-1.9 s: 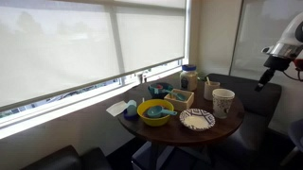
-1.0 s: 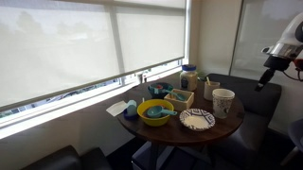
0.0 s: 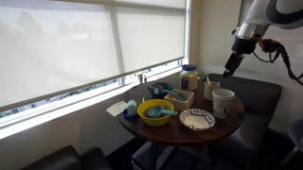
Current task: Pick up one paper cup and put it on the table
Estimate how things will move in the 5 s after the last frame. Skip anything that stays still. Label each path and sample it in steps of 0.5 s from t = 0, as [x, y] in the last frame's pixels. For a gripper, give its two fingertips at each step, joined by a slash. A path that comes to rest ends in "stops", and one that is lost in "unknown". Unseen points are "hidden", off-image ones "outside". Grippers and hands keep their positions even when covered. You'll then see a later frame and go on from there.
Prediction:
patterned paper cup: [223, 102] [223, 102] [223, 102] [223, 102] [224, 102] [224, 101] [219, 91] [214, 86] [213, 86] [212, 87] [209, 92]
patterned paper cup: [222, 104] [222, 104] [222, 104] [222, 104] [224, 105] [224, 103] [217, 96] [210, 95] [207, 95] stops
gripper: [230, 75]/[225, 77] [231, 88]/[227, 90] [235, 90]/[232, 92] [234, 90]/[231, 92] [233, 92]/[231, 93] [231, 91]/[231, 91] [228, 80]/[228, 80] [221, 76]/[221, 76] [218, 77]/[217, 77] [221, 79]/[221, 79] [213, 79]/[212, 79]

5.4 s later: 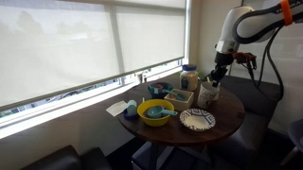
patterned paper cup: [207, 95] [214, 95] [213, 92] [213, 89] [211, 82] [214, 67] [217, 57] [226, 56] [238, 64] [239, 75] [233, 79]
patterned paper cup: [206, 97] [213, 99] [210, 99] stops
gripper: [215, 87]/[215, 87] [223, 86]/[223, 86] [221, 83]/[221, 83] [221, 82]/[220, 82] [220, 75]/[219, 75] [221, 59]/[221, 59] [229, 49]/[229, 49] [235, 50]/[235, 50] [252, 57]/[252, 57] [249, 72]/[248, 72] [245, 71]/[245, 71]

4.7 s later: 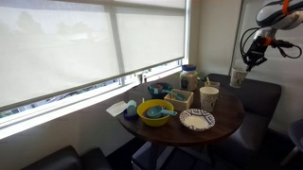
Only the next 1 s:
patterned paper cup: [238, 78] [230, 79] [222, 80]
gripper: [249, 72]/[248, 72] [241, 71]/[241, 71] [230, 74]/[229, 74]

